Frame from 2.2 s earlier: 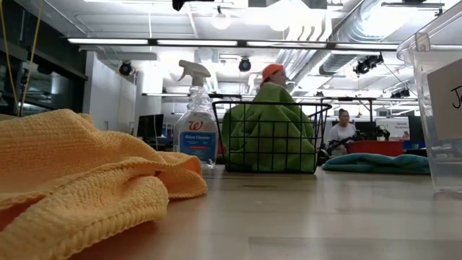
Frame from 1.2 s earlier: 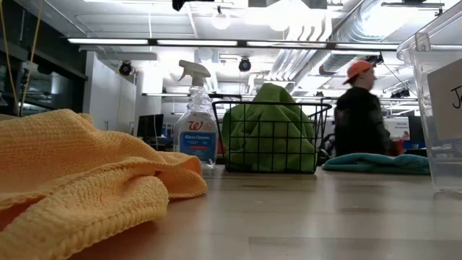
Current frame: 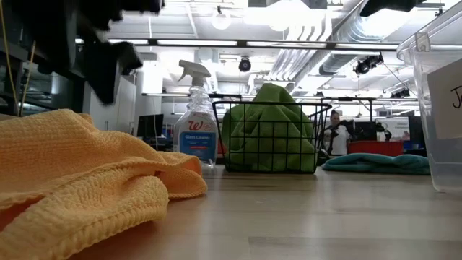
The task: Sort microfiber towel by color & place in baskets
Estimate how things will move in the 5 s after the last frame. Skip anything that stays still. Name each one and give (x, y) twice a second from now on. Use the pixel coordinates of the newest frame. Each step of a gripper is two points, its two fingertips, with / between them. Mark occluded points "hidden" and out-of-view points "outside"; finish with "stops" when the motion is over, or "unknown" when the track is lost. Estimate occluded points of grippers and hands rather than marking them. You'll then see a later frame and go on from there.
orange microfiber towel: (83, 179) (97, 156) (174, 87) (261, 36) (270, 35) (280, 33) hidden hidden hidden hidden (458, 163)
robot's left gripper: (112, 105)/(75, 76) (94, 150)/(76, 146) outside outside outside outside outside (212, 7)/outside (214, 8)/outside (216, 4)/outside outside
robot's right gripper: outside/(363, 15) outside/(364, 18) outside outside outside outside outside outside outside outside outside

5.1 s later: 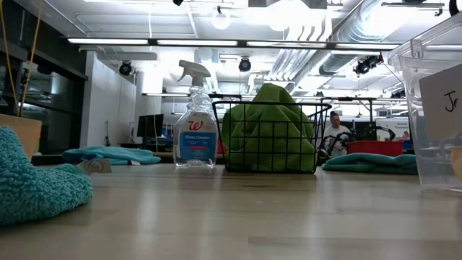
dark teal microfiber towel: (378, 163) (378, 163) (378, 163) (378, 163) (380, 163) (371, 147) (320, 68) (277, 1) hidden hidden hidden
robot's left gripper: outside (209, 7)/outside (209, 3)/outside outside outside outside outside outside outside outside outside
robot's right gripper: outside outside outside (361, 88)/(381, 93) (358, 161)/(383, 167) (389, 165)/(391, 165) (321, 27)/(321, 27) outside outside outside outside

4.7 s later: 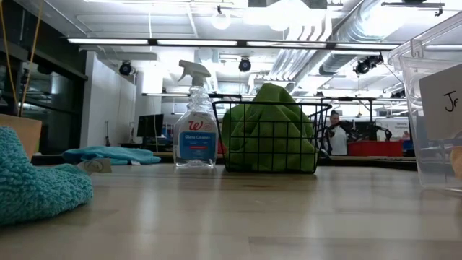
robot's left gripper: outside outside outside outside outside outside (14, 38)/outside (44, 135)/outside (54, 190)/outside (88, 120)/(88, 120) outside
robot's right gripper: outside outside outside outside outside outside outside outside/(289, 7) outside/(291, 10) outside/(292, 11) (285, 2)/(292, 14)

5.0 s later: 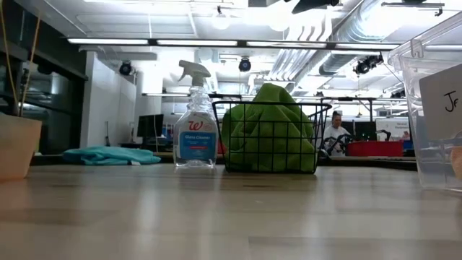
turquoise microfiber towel: (110, 156) (110, 156) (110, 156) (110, 156) (110, 156) (110, 156) (110, 156) (112, 141) (117, 118) hidden hidden
robot's left gripper: outside outside outside outside (103, 34)/(90, 26) (123, 110)/(137, 107) (100, 147)/(115, 149) (105, 149)/(106, 149) (121, 63)/(121, 63) outside outside
robot's right gripper: (285, 2)/(292, 14) (283, 1)/(291, 13) (284, 3)/(293, 15) (286, 5)/(295, 17) (287, 6)/(295, 18) (285, 4)/(295, 17) (285, 5)/(297, 19) (289, 9)/(301, 22) stops

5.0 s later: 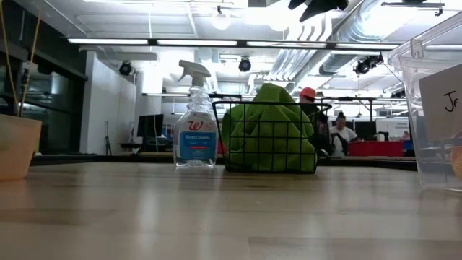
robot's left gripper: outside outside outside outside outside outside (182, 16)/(183, 9) (188, 46)/(188, 45) (158, 65)/(158, 65) (137, 86)/(137, 86) (136, 87)/(136, 87)
robot's right gripper: (290, 10)/(299, 21) (289, 9)/(299, 21) (289, 9)/(299, 21) (289, 9)/(299, 21) (289, 9)/(299, 21) (289, 9)/(299, 21) (290, 10)/(298, 20) (341, 20)/(341, 21) (363, 32)/(363, 32) (368, 32)/(368, 32) (362, 44)/(362, 44)

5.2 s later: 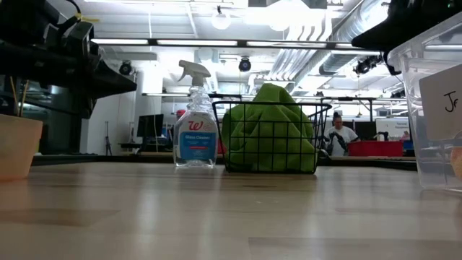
robot's left gripper: (136, 87)/(136, 87) (136, 87)/(136, 87) (136, 87)/(136, 87) (136, 88)/(136, 88) (123, 48)/(123, 48) (122, 44)/(122, 44) (106, 32)/(106, 32) (113, 57)/(113, 57) stops
robot's right gripper: (351, 43)/(351, 43) (361, 56)/(361, 56) (361, 66)/(361, 66) stops

